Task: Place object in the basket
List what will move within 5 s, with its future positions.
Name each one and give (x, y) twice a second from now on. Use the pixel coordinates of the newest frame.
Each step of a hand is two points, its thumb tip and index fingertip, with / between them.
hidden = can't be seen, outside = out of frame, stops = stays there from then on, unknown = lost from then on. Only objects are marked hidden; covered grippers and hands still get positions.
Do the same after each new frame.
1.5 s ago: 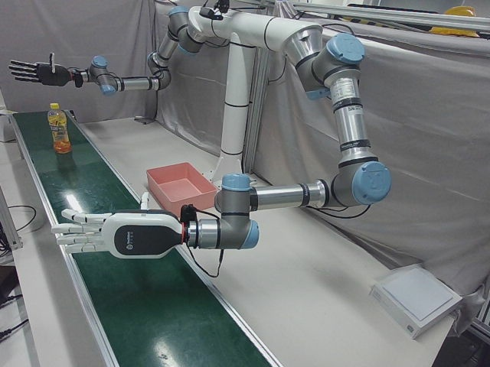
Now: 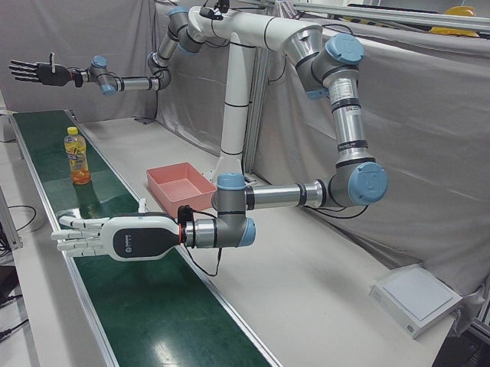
orange drink bottle with yellow cap: (77, 156) (78, 158) (80, 160) (81, 163) (82, 165) (84, 168) (86, 170) (87, 173) (89, 175) (90, 177) (95, 173)
right robot hand: (143, 200)/(60, 219) (141, 193)/(65, 211) (136, 185)/(65, 201) (131, 175)/(62, 191) (125, 166)/(58, 181) (122, 166)/(56, 178) (120, 164)/(56, 174) (118, 162)/(58, 170) (117, 163)/(59, 169) (115, 164)/(59, 169) (113, 160)/(66, 162)

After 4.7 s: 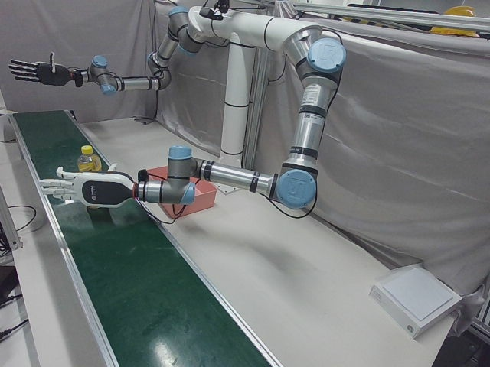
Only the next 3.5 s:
orange drink bottle with yellow cap: (91, 178) (98, 170) (104, 162) (115, 151) (133, 147) (153, 145) (171, 144) (179, 158)
right robot hand: (115, 164)/(60, 168) (111, 158)/(70, 159) (108, 151)/(80, 149) (122, 140)/(93, 138) (141, 137)/(114, 135) (162, 136)/(136, 134) (181, 136)/(158, 133) (186, 150)/(167, 145)

